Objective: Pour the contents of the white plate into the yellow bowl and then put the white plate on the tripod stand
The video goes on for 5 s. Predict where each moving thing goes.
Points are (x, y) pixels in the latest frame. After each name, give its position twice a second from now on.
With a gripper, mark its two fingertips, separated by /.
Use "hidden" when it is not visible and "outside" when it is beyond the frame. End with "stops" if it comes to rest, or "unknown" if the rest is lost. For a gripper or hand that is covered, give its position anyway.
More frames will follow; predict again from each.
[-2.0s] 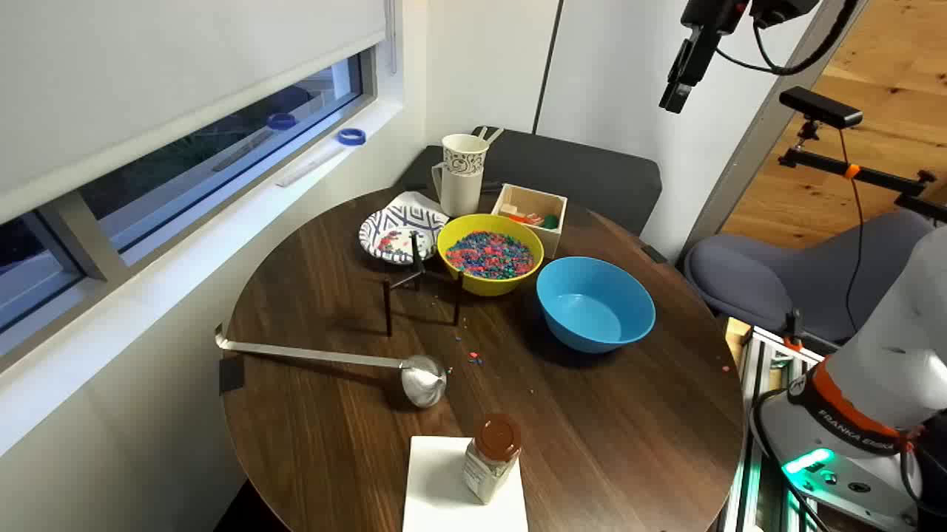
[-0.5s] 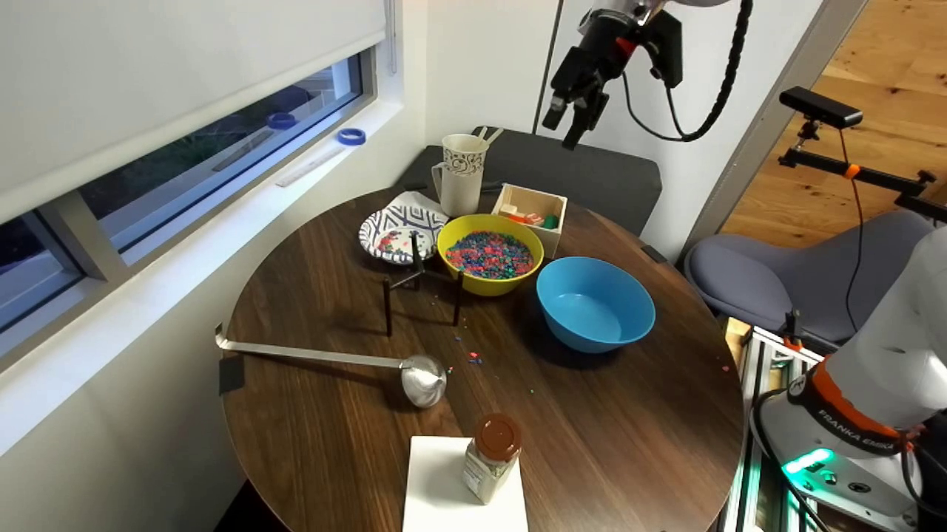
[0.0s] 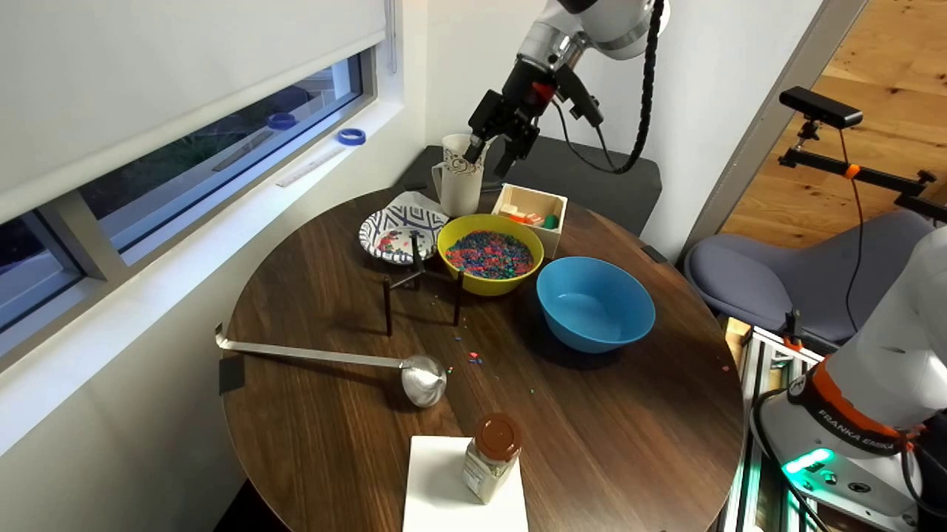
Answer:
gripper: (498, 177)/(471, 165) (473, 200)/(445, 193) (471, 198)/(443, 191) (449, 208)/(419, 201) (438, 213)/(408, 205) (436, 211)/(405, 202) (435, 196)/(403, 185) (438, 200)/(402, 184) (439, 219)/(403, 206) (436, 227)/(406, 219) (426, 229)/(417, 227)

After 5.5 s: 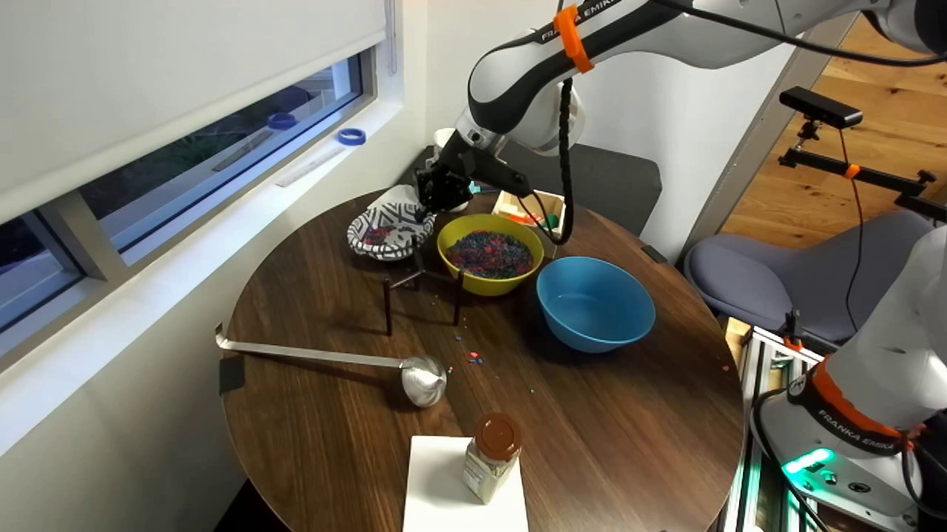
white patterned paper plate: (391, 231) (390, 213) (401, 197) (437, 188) (477, 190) (497, 194) (503, 190) (508, 186) stops
small pile of colorful beads: (377, 236) (373, 220) (383, 202) (418, 195) (460, 200) (482, 209) (489, 210) (495, 207) (497, 208) (496, 211) (502, 214)
gripper: (421, 222)/(419, 222) (417, 208)/(415, 207) (425, 186)/(423, 186) (460, 169)/(459, 169) (496, 161)/(495, 162) (505, 166)/(504, 167) (506, 157)/(505, 159) (508, 145)/(507, 147) stops

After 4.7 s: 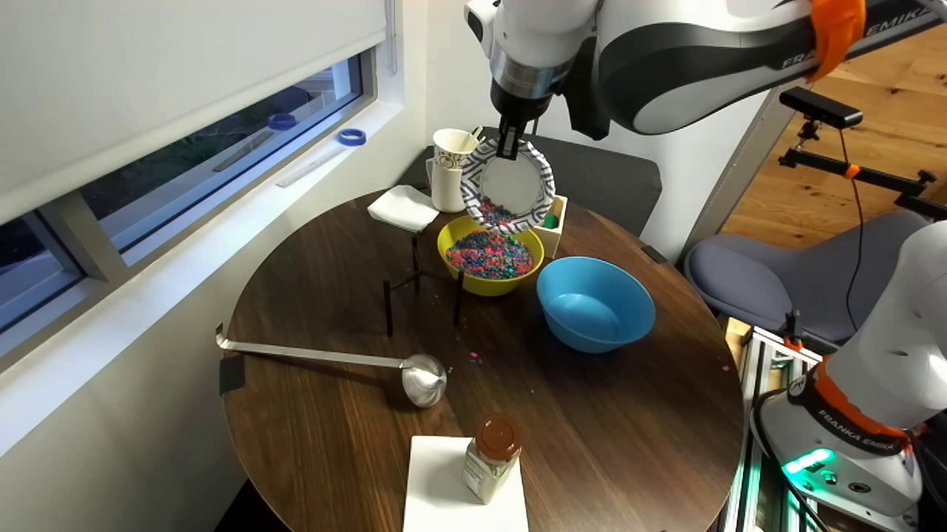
white patterned paper plate: (507, 186) (514, 182) (519, 168) (514, 167) (509, 166) (504, 165) (491, 162) (478, 179) (483, 201) (492, 211) (485, 202)
small pile of colorful beads: (496, 211) (504, 212) (511, 204) (504, 221) (497, 238) (491, 254) stops
gripper: (505, 145)/(504, 148) (514, 140)/(514, 143) (512, 126)/(511, 129) (495, 129)/(495, 132) (498, 128)/(497, 132) (495, 125)/(494, 130) (488, 110)/(487, 114) (478, 138)/(478, 141) (480, 160)/(480, 162) (484, 172)/(485, 173) (481, 174)/(482, 175)

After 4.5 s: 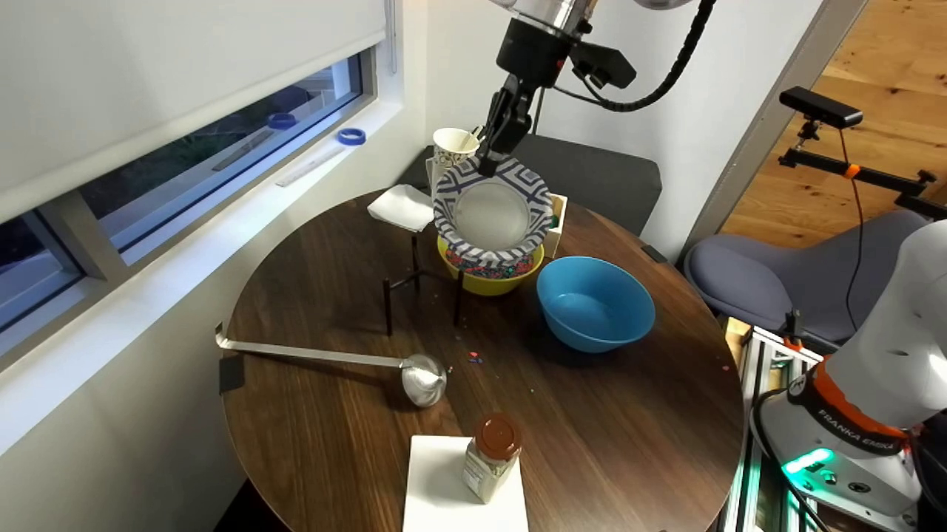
white patterned paper plate: (493, 211) (484, 202) (459, 215) (432, 230) (417, 239) (411, 243) (415, 245) stops
gripper: (485, 173)/(486, 175) (480, 173)/(480, 174) (454, 185)/(455, 185) (429, 207)/(429, 207) (413, 217)/(413, 217) (410, 220)/(410, 220) (413, 224)/(413, 225) (418, 221)/(419, 223) (411, 176)/(415, 189) (474, 122)/(481, 150) (552, 103)/(566, 142)

